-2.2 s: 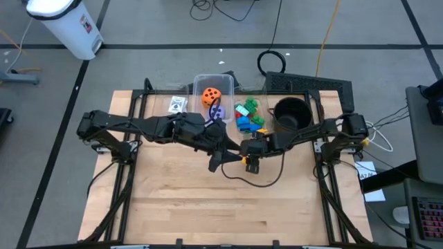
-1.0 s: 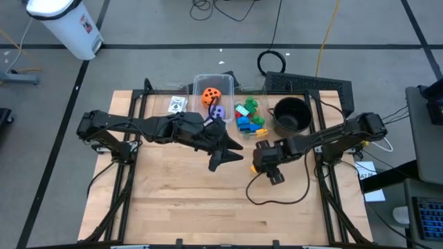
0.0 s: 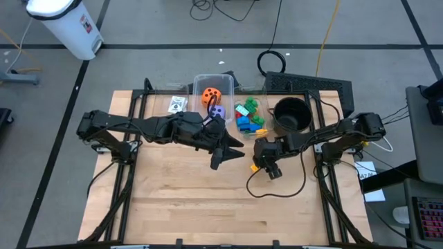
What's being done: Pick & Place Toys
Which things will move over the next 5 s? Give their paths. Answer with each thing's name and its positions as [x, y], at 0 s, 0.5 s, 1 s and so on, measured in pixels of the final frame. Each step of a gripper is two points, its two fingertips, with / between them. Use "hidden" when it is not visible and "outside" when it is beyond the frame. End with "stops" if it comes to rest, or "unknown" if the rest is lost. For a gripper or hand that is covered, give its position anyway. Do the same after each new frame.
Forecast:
yellow toy brick: [255, 167] [255, 167] [253, 165] [250, 161] [249, 145] [254, 122] [254, 110] [253, 121] [254, 122] [257, 122] [258, 122]
robot's left gripper: [244, 145]/[245, 154] [244, 145]/[245, 154] [244, 145]/[245, 154] [244, 144]/[245, 153] [244, 143]/[245, 152] [244, 144]/[245, 153] [244, 140]/[245, 149] [245, 135]/[246, 144] [244, 136]/[245, 144] [241, 120]/[241, 128] [205, 85]/[205, 94]
robot's right gripper: [261, 167]/[258, 159] [259, 169]/[256, 160] [260, 168]/[259, 162] [256, 165]/[255, 159] [253, 151]/[253, 145] [257, 125]/[258, 119] [255, 111]/[256, 106] [257, 124]/[258, 119] [255, 124]/[257, 118] [250, 102]/[254, 93] [280, 84]/[284, 76]

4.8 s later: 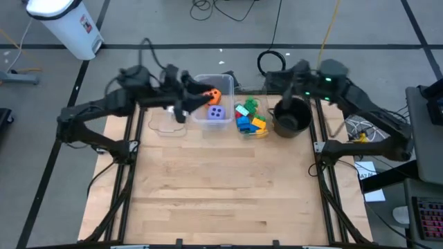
robot's left gripper: [217, 89]/[217, 99] [194, 94]/[193, 102] [180, 103]/[179, 110] [182, 105]/[184, 111] [182, 104]/[184, 109] [181, 104]/[183, 107] [182, 108]/[182, 108] [178, 113]/[178, 113] [174, 114]/[174, 114] stops
robot's right gripper: [265, 83]/[270, 74] [293, 96]/[296, 90] [298, 111]/[299, 109] [284, 123]/[284, 123] [279, 126]/[279, 126] [278, 128]/[278, 128] [278, 127]/[278, 127] [276, 134]/[276, 134] stops

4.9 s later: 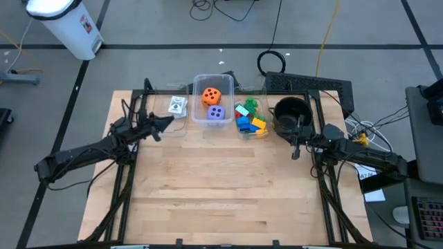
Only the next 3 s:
robot's left gripper: [175, 118]/[175, 118] [166, 114]/[166, 114] stops

